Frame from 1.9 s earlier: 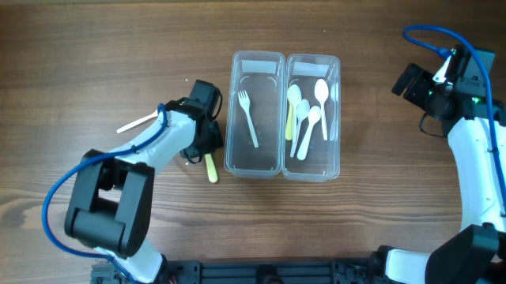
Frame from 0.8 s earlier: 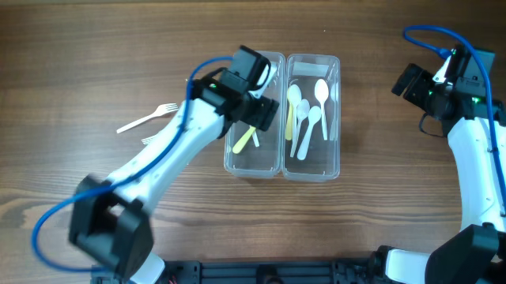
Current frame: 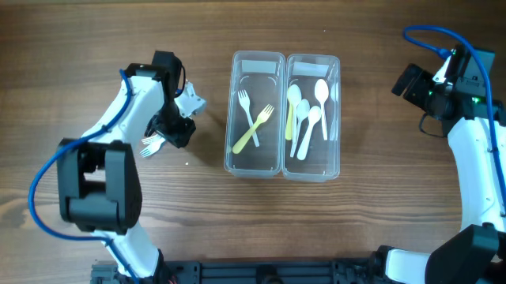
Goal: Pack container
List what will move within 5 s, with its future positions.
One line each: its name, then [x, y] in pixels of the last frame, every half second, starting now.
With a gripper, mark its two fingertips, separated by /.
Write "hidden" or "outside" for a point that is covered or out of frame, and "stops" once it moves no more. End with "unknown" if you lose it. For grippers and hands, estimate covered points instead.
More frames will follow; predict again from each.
blue plastic fork: [166, 137] [166, 137] [166, 137] [166, 137] [166, 137] [166, 137] [167, 138] [174, 137] [198, 119] [221, 100] [242, 95]
robot's left gripper: [172, 133]/[186, 144] [173, 139]/[184, 148] [181, 146]/[189, 154] [175, 130]/[186, 139] [163, 126]/[174, 134] [170, 123]/[183, 132] [168, 123]/[182, 132] [173, 132]/[185, 140] [180, 138]/[181, 139] [192, 122]/[192, 123] [266, 89]/[267, 89]

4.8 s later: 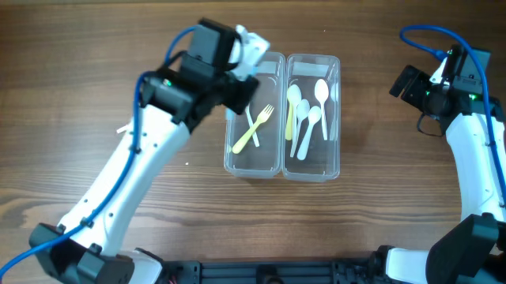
blue plastic fork: [236, 88] [252, 106] [262, 117] stops
white plastic fork: hidden hidden [169, 127] [169, 127] [169, 127] [174, 128] [206, 120] [255, 110] [262, 114] stops
robot's left gripper: [250, 81]/[250, 81] [255, 91]/[280, 97] [153, 100]/[184, 111] [166, 124]/[179, 135] [165, 121]/[177, 131] [172, 132]/[172, 132] [211, 91]/[211, 91] [248, 105]/[265, 107] [148, 83]/[180, 93] [138, 109]/[155, 123] [138, 110]/[150, 123]

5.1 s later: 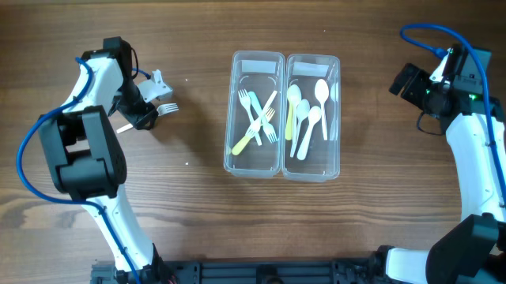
white plastic fork: [148, 118] [151, 122] [154, 126] [157, 128] [176, 97] [262, 88] [264, 103] [264, 107] [261, 107] stops
robot's left gripper: [140, 112]/[151, 125] [148, 119]/[150, 121] [152, 122]/[160, 126] [158, 130]/[159, 130] [178, 99]/[178, 99] [262, 85]/[264, 86] [225, 71]/[250, 72] [156, 82]/[191, 75] [155, 85]/[191, 77] [149, 87]/[193, 82] [105, 79]/[162, 77]
robot's right gripper: [397, 79]/[432, 98] [397, 79]/[432, 98] [397, 79]/[432, 99] [397, 80]/[432, 99] [397, 80]/[432, 99] [396, 80]/[431, 99] [403, 85]/[415, 92] [355, 99]/[355, 99] [333, 97]/[333, 97] [364, 69]/[364, 69] [415, 52]/[430, 49]

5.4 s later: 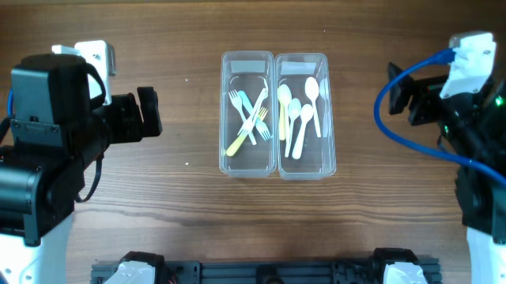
robot's left gripper: [97, 102]/[155, 99] [97, 102]/[155, 99] [96, 102]/[154, 99] [97, 102]/[155, 99] [97, 102]/[155, 99] [97, 102]/[155, 99] [96, 102]/[154, 99] [86, 92]/[141, 87] [123, 146]/[167, 145] [128, 151]/[171, 152] [131, 147]/[173, 148]
robot's right gripper: [389, 66]/[446, 55] [381, 49]/[433, 40] [414, 107]/[490, 89] [406, 106]/[477, 86] [401, 111]/[468, 91] stops

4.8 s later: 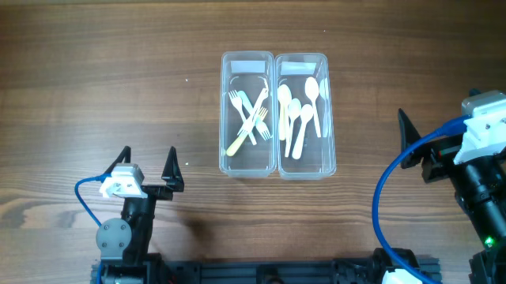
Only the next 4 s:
robot's right gripper: [401, 111]/[468, 91] [401, 111]/[468, 91] [401, 111]/[468, 91] [390, 112]/[452, 92] [363, 143]/[415, 127] [354, 147]/[401, 135] [349, 152]/[393, 139] stops

